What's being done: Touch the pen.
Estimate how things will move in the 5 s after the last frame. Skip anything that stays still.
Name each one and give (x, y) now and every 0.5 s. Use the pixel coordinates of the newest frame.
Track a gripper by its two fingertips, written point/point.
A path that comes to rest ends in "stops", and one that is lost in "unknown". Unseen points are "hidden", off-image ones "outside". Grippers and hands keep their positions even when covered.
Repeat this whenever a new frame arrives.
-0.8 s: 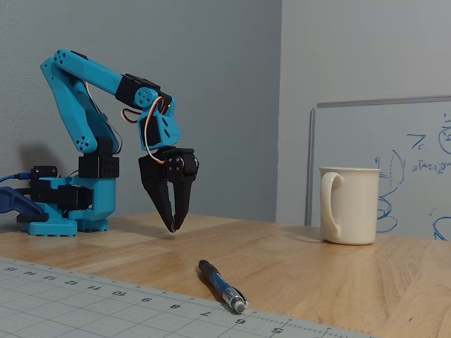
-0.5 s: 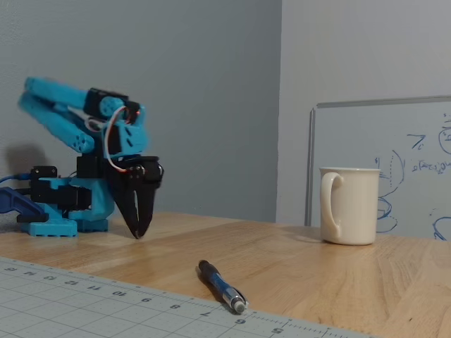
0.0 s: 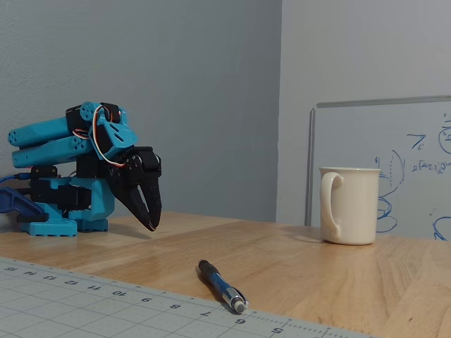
blue and black pen: (222, 287) (222, 287) (222, 287) (222, 287) (222, 287) (222, 287) (222, 287) (230, 287) (236, 287) (240, 285) (245, 283)
black robot gripper: (152, 231)/(156, 227) (183, 209)/(187, 204) (212, 203)/(215, 199) (222, 233)/(225, 230) (216, 256)/(218, 253) (212, 261)/(215, 258) (213, 261)/(216, 258) (218, 267)/(221, 264) (222, 271)/(224, 268) (220, 274)/(223, 270) (219, 277)/(221, 274)

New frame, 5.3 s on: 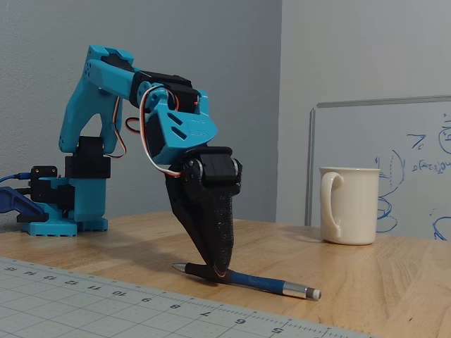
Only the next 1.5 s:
black robot gripper: (220, 276)/(222, 273) (240, 257)/(244, 253) (243, 258)/(246, 255) (238, 273)/(242, 271)

